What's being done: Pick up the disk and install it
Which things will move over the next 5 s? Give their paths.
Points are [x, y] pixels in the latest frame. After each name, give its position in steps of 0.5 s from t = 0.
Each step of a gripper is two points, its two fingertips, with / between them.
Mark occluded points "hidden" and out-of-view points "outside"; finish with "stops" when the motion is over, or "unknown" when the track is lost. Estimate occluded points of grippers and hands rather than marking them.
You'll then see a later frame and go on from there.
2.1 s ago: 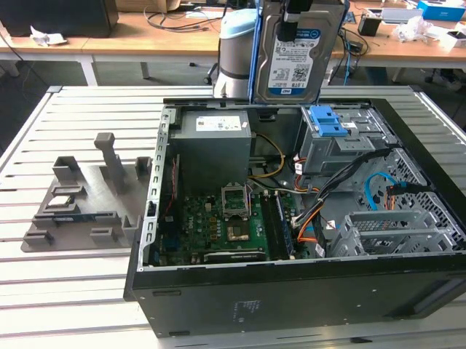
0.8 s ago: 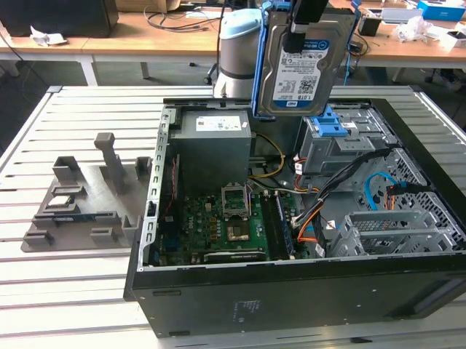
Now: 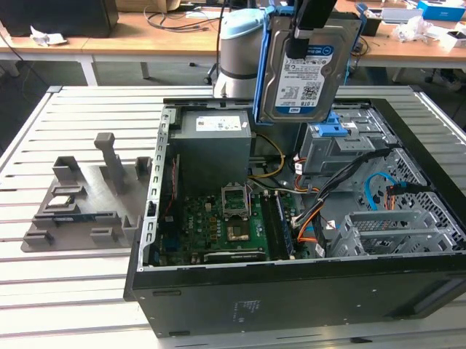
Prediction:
hard disk in blue caddy: [307, 67] [309, 70] [311, 73] [314, 76] [316, 79] [318, 83] [321, 86] [323, 90] [326, 94] [329, 100] [332, 105]
gripper: [294, 47]/[298, 58] [296, 50]/[300, 61] [298, 53]/[302, 64] [299, 56]/[304, 68] [302, 60]/[306, 72] [303, 63]/[309, 76] [305, 67]/[311, 79] [307, 70]/[313, 83] [309, 74]/[315, 87] [311, 78]/[318, 92] [314, 82]/[320, 97]

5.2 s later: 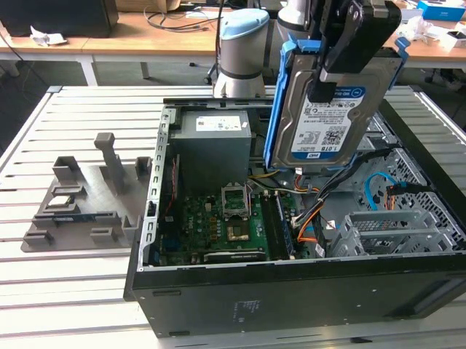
hard disk in blue caddy: [333, 107] [340, 120] [348, 132] [355, 145] [364, 155] [378, 155] [392, 155] [406, 155] [422, 154] [436, 154] [444, 156]
gripper: [315, 85]/[322, 99] [318, 90]/[325, 105] [321, 95]/[328, 111] [336, 123]/[345, 143] [340, 130]/[350, 151] [345, 130]/[354, 152] [367, 130]/[378, 151] [383, 130]/[395, 151] [398, 130]/[412, 151] [411, 129]/[425, 150] [425, 130]/[439, 151]

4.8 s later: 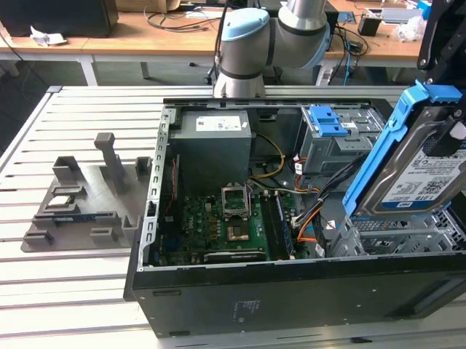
hard disk in blue caddy: [443, 154] [445, 159] [448, 163] [452, 164] [452, 162] [452, 161] [452, 161] [451, 162] [447, 166] [443, 171] [439, 175]
gripper: [418, 130]/[433, 150] [427, 133]/[441, 153] [424, 140]/[439, 161] [430, 139]/[444, 158] [428, 136]/[442, 155] [431, 137]/[445, 155] [432, 137]/[445, 155] [432, 137]/[445, 155] [432, 137]/[445, 155] [427, 143]/[440, 162] [424, 150]/[436, 168]

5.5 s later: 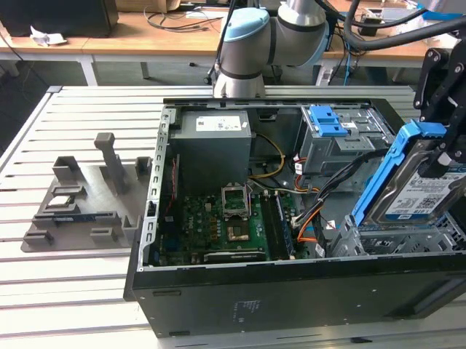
hard disk in blue caddy: [435, 179] [431, 185] [429, 190] [427, 192] [426, 194] [423, 198] [420, 203] [418, 206] [409, 217] [390, 240] [387, 245]
gripper: [417, 155]/[428, 172] [411, 162]/[422, 179] [408, 167]/[418, 184] [406, 167]/[417, 184] [404, 171]/[414, 188] [401, 176]/[411, 193] [398, 180]/[407, 197] [396, 183]/[405, 200] [395, 186]/[404, 202] [394, 184]/[405, 205] [393, 181]/[406, 207]

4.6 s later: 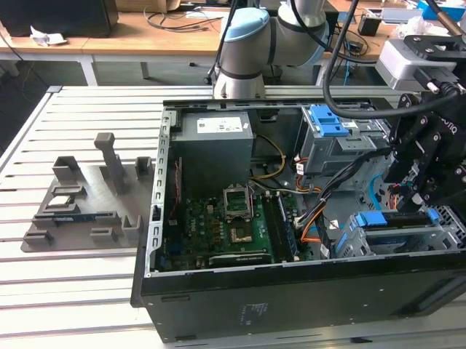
gripper: [393, 181]/[406, 206] [393, 181]/[406, 207] [396, 190]/[401, 199] [399, 194]/[399, 195] [399, 194]/[399, 195] [396, 189]/[402, 201] [396, 185]/[405, 201] [404, 177]/[413, 193] [411, 173]/[420, 187] [416, 171]/[425, 186] [416, 175]/[425, 189]

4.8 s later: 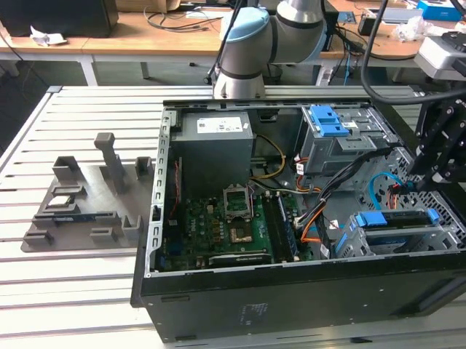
gripper: [416, 173]/[425, 187] [416, 177]/[424, 191] [413, 181]/[420, 195] [413, 181]/[420, 195] [415, 185]/[418, 191] [418, 191]/[420, 194] [420, 198]/[423, 202] [419, 202]/[421, 206] [417, 204]/[419, 207] stops

